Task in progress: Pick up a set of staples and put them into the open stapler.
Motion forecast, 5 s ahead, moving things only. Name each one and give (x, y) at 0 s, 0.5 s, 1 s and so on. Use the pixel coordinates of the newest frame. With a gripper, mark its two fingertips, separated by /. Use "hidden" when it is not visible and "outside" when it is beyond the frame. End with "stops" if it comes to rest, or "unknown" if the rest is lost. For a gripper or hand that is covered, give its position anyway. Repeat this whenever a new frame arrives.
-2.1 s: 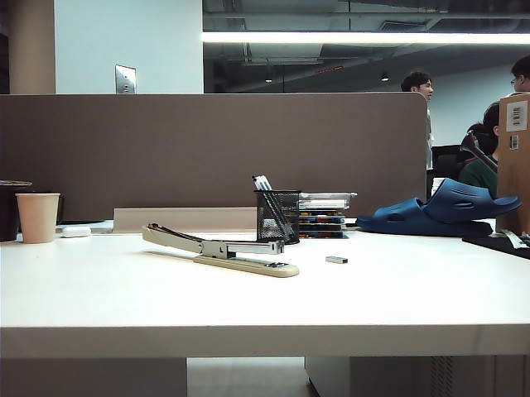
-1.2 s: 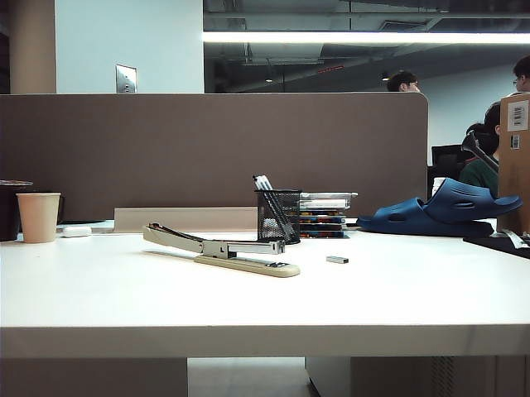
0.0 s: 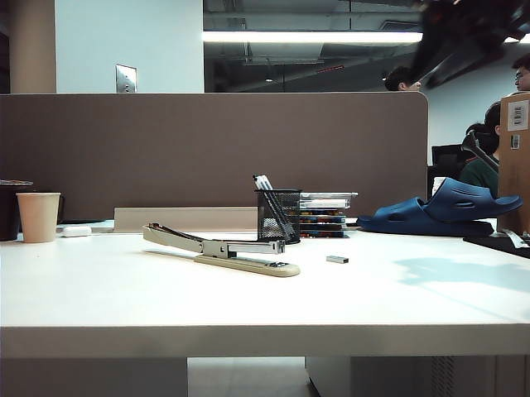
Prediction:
silver staple strip: (337, 260) (337, 260) (337, 260) (337, 260) (337, 260) (337, 260) (337, 260) (333, 259) (324, 257) (283, 222) (255, 225)
robot's right gripper: (411, 82)/(429, 86) (335, 157)/(360, 164) (322, 197)/(345, 201) (325, 227)/(345, 230) (323, 248)/(342, 249) (327, 258)/(344, 258) (329, 263)/(345, 262) (332, 264)/(339, 263) (323, 260)/(326, 260) (282, 223)/(285, 224) (252, 226)/(255, 227)

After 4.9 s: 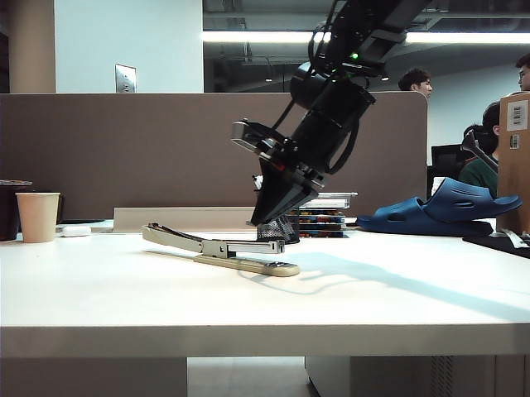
silver staple strip: (256, 224) (253, 226) (253, 227) (254, 237) (256, 240) (259, 241) (262, 240) (263, 240) (263, 240) (262, 230) (260, 224)
robot's right gripper: (255, 226)/(258, 227) (252, 228)/(255, 229) (252, 229)/(255, 230) (253, 241)/(256, 242) (251, 241)/(258, 244) (258, 244)/(261, 244) (257, 242)/(265, 243) (261, 242)/(264, 242) (263, 242)/(266, 242) (259, 222)/(263, 222) (259, 222)/(262, 222)

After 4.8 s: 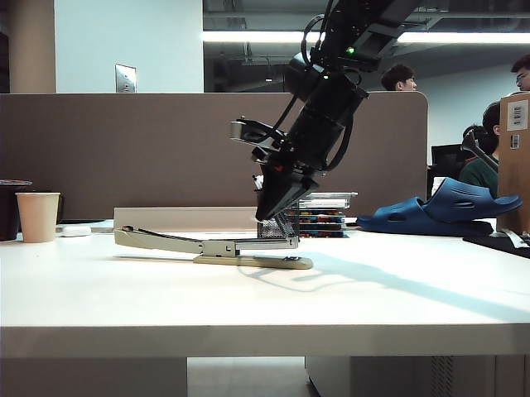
silver staple strip: (260, 220) (261, 231) (264, 237) (270, 240) stops
beige stapler: (217, 248) (217, 248) (219, 249) (226, 249) (230, 249) stops
robot's right gripper: (259, 222)/(262, 222) (258, 231)/(261, 231) (262, 238)/(265, 238) (271, 247)/(277, 247) (276, 249)/(285, 250) (269, 214)/(278, 215) (300, 158)/(302, 158) (368, 57)/(369, 57) outside outside outside

